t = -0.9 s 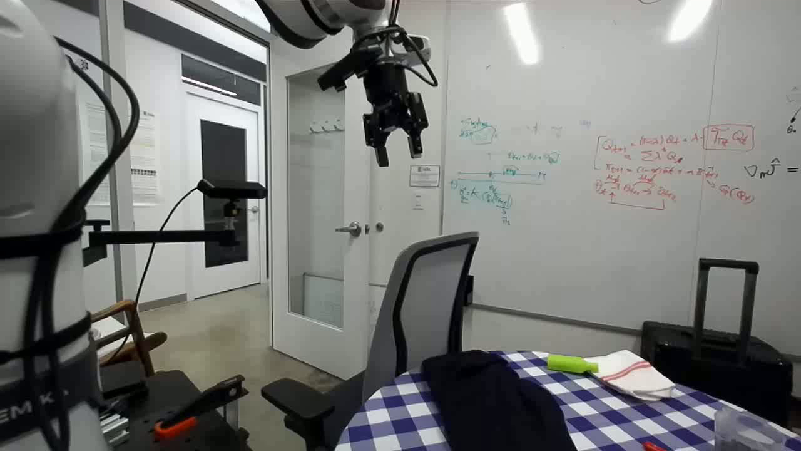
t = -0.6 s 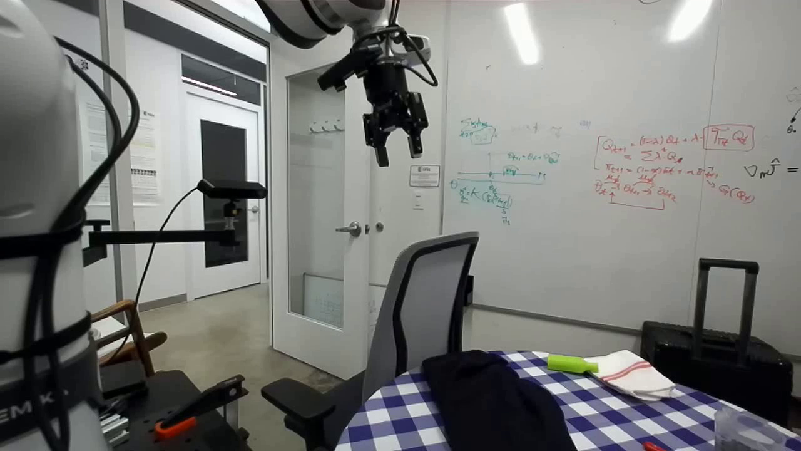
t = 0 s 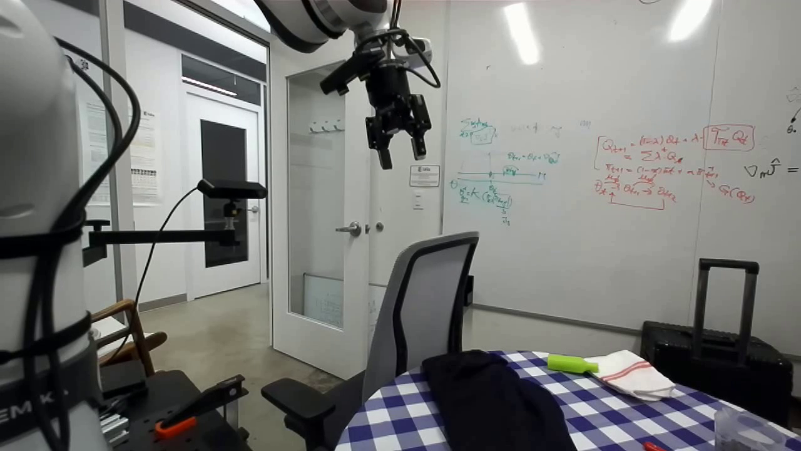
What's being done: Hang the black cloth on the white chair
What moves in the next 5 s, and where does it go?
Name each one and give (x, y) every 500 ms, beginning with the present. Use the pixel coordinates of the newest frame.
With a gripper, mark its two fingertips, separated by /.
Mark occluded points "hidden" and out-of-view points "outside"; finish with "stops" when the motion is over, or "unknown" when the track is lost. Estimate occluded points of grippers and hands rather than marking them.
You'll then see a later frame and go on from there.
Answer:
black cloth: (497, 411) (497, 411) (497, 411) (497, 411) (497, 411) (497, 411) (497, 411) (497, 411) (500, 411) (514, 409) (539, 385)
gripper: (421, 160)/(391, 169) (474, 205)/(443, 208) (541, 294)/(510, 279) (549, 395)/(525, 359) outside/(533, 411) outside/(545, 431) outside outside outside (580, 440)/(577, 437) (598, 338)/(596, 336)

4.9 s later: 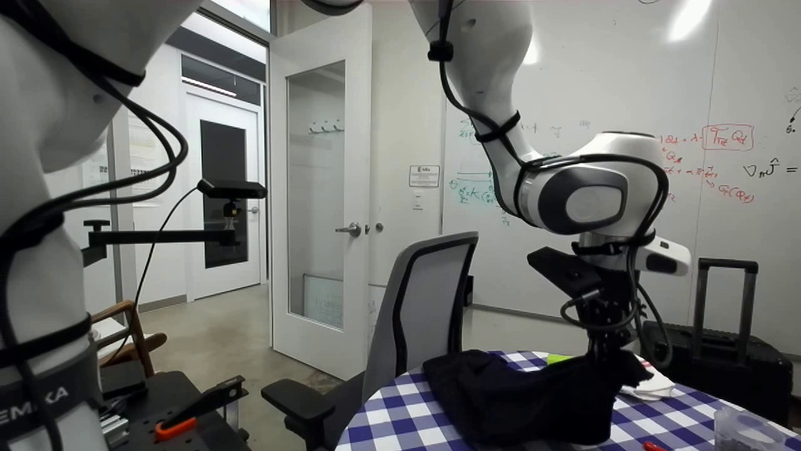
black cloth: (536, 398) (550, 349) (528, 310) (504, 271) (482, 266) (460, 270) (457, 278) (458, 288) stops
gripper: (598, 366)/(596, 364) (591, 269)/(589, 267) (568, 201)/(566, 201) (514, 154)/(513, 153) (471, 130)/(470, 130) (421, 168)/(419, 168) (381, 207)/(379, 207) (371, 229)/(359, 231) (390, 221)/(365, 225) (448, 207)/(422, 211) (508, 210)/(477, 213)

